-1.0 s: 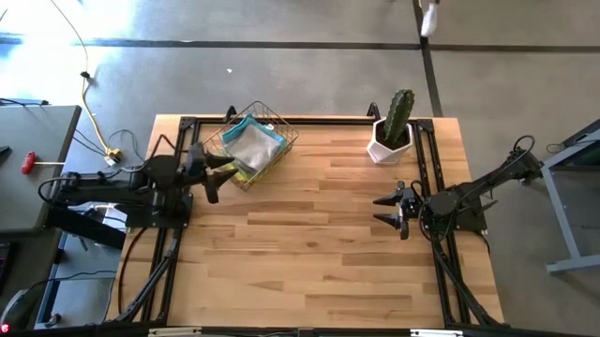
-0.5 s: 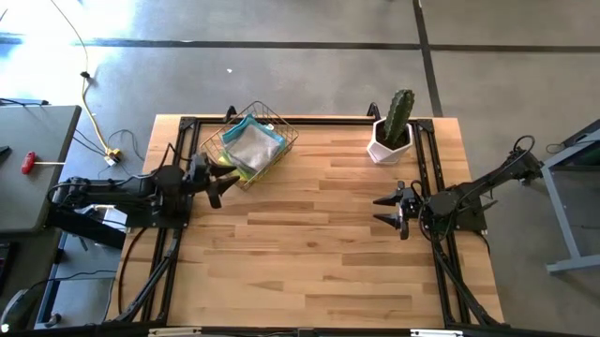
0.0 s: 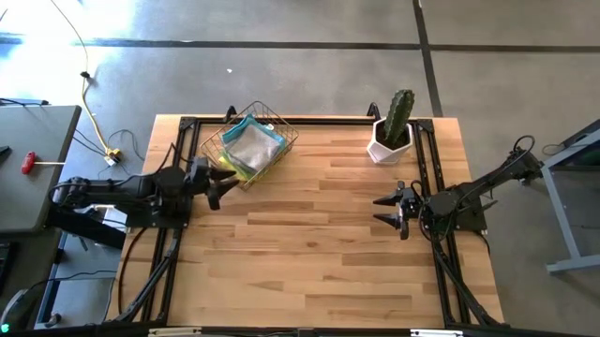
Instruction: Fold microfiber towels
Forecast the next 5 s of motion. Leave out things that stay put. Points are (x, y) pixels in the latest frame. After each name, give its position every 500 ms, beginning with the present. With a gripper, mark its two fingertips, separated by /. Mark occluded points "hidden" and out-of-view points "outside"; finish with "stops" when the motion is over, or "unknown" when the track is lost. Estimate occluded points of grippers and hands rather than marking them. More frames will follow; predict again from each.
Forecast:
robot's left gripper: (237, 174)/(240, 182) (233, 170)/(235, 177) (227, 156)/(231, 162) (218, 143)/(223, 147) (208, 135)/(215, 137) (201, 130)/(208, 132) stops
robot's right gripper: (373, 215)/(372, 203) (373, 215)/(372, 203) (373, 215)/(372, 203) (373, 216)/(372, 203) (373, 215)/(372, 203) (370, 204)/(372, 192) stops

